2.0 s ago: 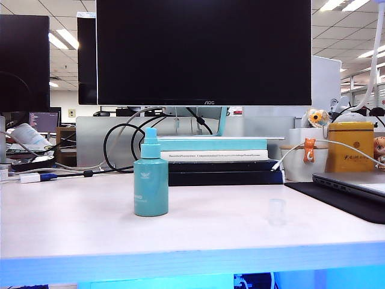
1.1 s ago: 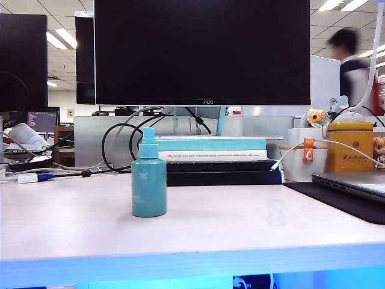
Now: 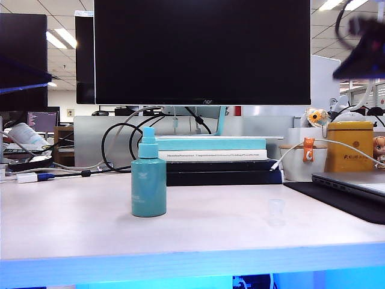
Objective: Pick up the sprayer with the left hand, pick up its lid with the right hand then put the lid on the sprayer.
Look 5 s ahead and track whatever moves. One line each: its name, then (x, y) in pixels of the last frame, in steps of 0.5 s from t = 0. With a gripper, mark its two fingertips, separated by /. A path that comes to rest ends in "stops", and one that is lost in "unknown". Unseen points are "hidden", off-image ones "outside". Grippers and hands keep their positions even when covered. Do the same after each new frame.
clear plastic lid: (277, 210) (277, 210) (277, 210) (277, 210) (277, 210) (277, 210) (277, 210) (277, 210) (277, 210) (275, 207) (261, 180)
robot's left gripper: (51, 78)/(53, 75) (82, 115)/(83, 114) (112, 145)/(113, 148) (132, 161)/(133, 163) (153, 185)/(157, 187) (158, 178)/(160, 179) stops
robot's right gripper: (335, 76)/(335, 76) (304, 122)/(304, 122) (285, 107)/(305, 116) (279, 128)/(300, 139) (275, 129)/(296, 142) (275, 154)/(295, 165) (262, 174)/(281, 183) (270, 189)/(290, 198) (265, 205)/(284, 213) (264, 220)/(271, 220) (250, 189)/(257, 190)

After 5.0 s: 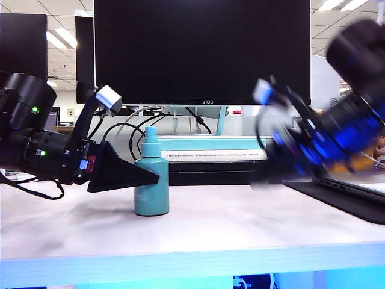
teal spray bottle: (152, 175) (155, 176) (156, 177) (172, 179) (171, 179) (171, 179) (173, 180) stops
clear plastic lid: (260, 180) (230, 109) (186, 84) (159, 96) (168, 109) (172, 116) (170, 116) (171, 117) (177, 124) (176, 127) (175, 131)
robot's left gripper: (159, 178)/(161, 180) (162, 180)/(163, 181) (163, 180)/(162, 180) (180, 182)/(179, 183) (179, 183)/(179, 183) (180, 184)/(178, 184) (182, 185)/(180, 186) (181, 187)/(181, 189) (181, 186)/(182, 189) (181, 186)/(182, 189) (173, 200)/(180, 208)
robot's right gripper: (250, 189)/(257, 190) (216, 110)/(223, 114) (172, 83)/(179, 89) (145, 93)/(153, 99) (155, 115)/(163, 120) (156, 116)/(164, 120) (154, 120)/(162, 124) (157, 119)/(165, 123) (163, 126)/(170, 130) (154, 122)/(180, 133) (176, 74)/(207, 88)

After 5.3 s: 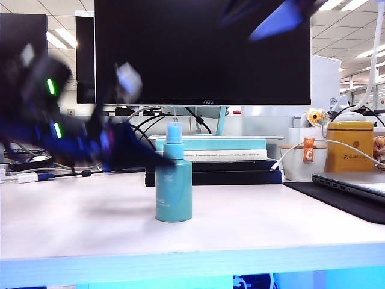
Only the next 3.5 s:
robot's left gripper: (170, 165)/(179, 164) (85, 123)/(99, 132) outside outside outside outside outside outside
robot's right gripper: (222, 17)/(254, 34) outside outside outside outside outside outside outside

